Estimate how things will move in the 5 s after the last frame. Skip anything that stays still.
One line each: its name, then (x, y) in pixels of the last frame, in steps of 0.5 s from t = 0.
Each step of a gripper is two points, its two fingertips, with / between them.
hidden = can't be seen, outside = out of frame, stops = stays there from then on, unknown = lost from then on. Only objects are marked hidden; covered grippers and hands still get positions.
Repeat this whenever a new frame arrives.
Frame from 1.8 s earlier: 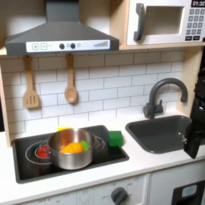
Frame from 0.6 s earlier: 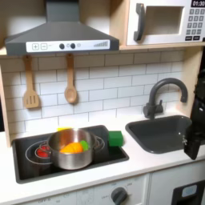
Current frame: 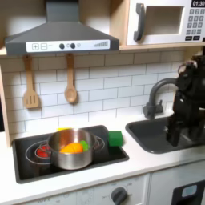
gripper: (170, 141)/(186, 136) (151, 132)/(167, 127) (128, 124)/(144, 120) (114, 123)/(130, 119) (107, 124)/(124, 122) (105, 127)/(122, 126) (105, 131)/(122, 130) (105, 131)/(122, 130) (108, 132)/(125, 132) (107, 133)/(124, 132) (109, 135)/(125, 134)

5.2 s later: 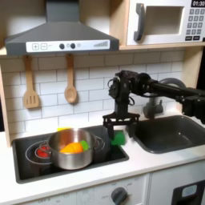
green block: (118, 138) (118, 136) (119, 135) (118, 130) (117, 125) (115, 119) (106, 111) (92, 113) (79, 124) (83, 146) (76, 151)
orange toy carrot: (74, 148) (74, 148) (74, 148) (74, 148) (74, 148) (74, 148) (74, 148) (74, 148) (74, 148) (71, 147) (68, 145)
gripper: (109, 134)/(125, 133) (108, 136)/(123, 135) (108, 136)/(123, 134) (112, 135)/(120, 134) (111, 131)/(119, 130) (109, 118)/(117, 117) (100, 109)/(108, 108) (85, 113)/(93, 111) (75, 124)/(83, 123) (71, 132)/(86, 128) (68, 136)/(84, 131)

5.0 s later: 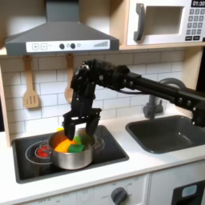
green block: (76, 151) (76, 151) (79, 150) (86, 149) (95, 148) (107, 146) (110, 146) stops
steel pot: (72, 149) (72, 149) (72, 149) (81, 148) (92, 145) (104, 143) (107, 142) stops
orange toy carrot: (68, 145) (68, 145) (68, 144) (77, 144) (87, 142) (100, 140) (103, 139) stops
gripper: (68, 136)/(84, 131) (74, 143)/(81, 141) (84, 140)/(84, 140) (93, 144)/(93, 144) (103, 144)/(103, 144) (115, 141)/(115, 141) (115, 138)/(118, 137) (94, 126)/(108, 124) (79, 123)/(95, 120) (65, 122)/(81, 119) (60, 122)/(76, 120)

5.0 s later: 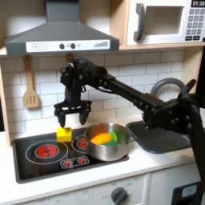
yellow block: (64, 135) (64, 135) (64, 135) (64, 135) (65, 135) (68, 131) (73, 125) (79, 118) (93, 108) (108, 117) (112, 130)
gripper: (60, 122)/(76, 120) (57, 126)/(74, 124) (55, 128)/(71, 126) (54, 128)/(69, 125) (54, 130)/(70, 128) (57, 132)/(69, 130) (61, 131)/(73, 129) (70, 114)/(83, 112) (84, 106)/(98, 103) (98, 115)/(112, 113) (100, 125)/(115, 124)

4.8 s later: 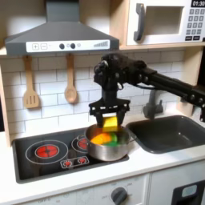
green block: (111, 146) (111, 146) (111, 146) (112, 147) (115, 147) (118, 148) stops
yellow block: (110, 124) (114, 137) (114, 139) (117, 140) (122, 140) (124, 135) (131, 117) (148, 111) (159, 109) (158, 107) (154, 117)
steel pot: (108, 142) (108, 142) (108, 142) (109, 142) (111, 143) (113, 143) stops
orange toy carrot: (104, 139) (103, 138) (103, 139) (104, 139) (105, 139) (108, 139) stops
gripper: (99, 123)/(113, 121) (98, 127)/(116, 125) (95, 129)/(113, 127) (103, 139)/(119, 135) (112, 142)/(123, 138) (114, 135)/(125, 131) (121, 111)/(134, 109) (140, 108)/(153, 108) (150, 107)/(163, 109) (148, 103)/(160, 105) (146, 102)/(162, 104)

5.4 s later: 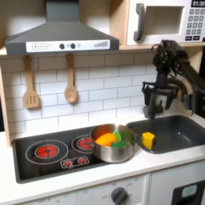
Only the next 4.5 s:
gripper: (146, 102)/(162, 105) (130, 104)/(147, 106) (107, 119)/(124, 119) (106, 135)/(122, 133) (110, 139)/(123, 135) (104, 138)/(116, 132) (102, 139)/(110, 132) (106, 142)/(112, 133) (105, 140)/(110, 131) (101, 141)/(106, 132)

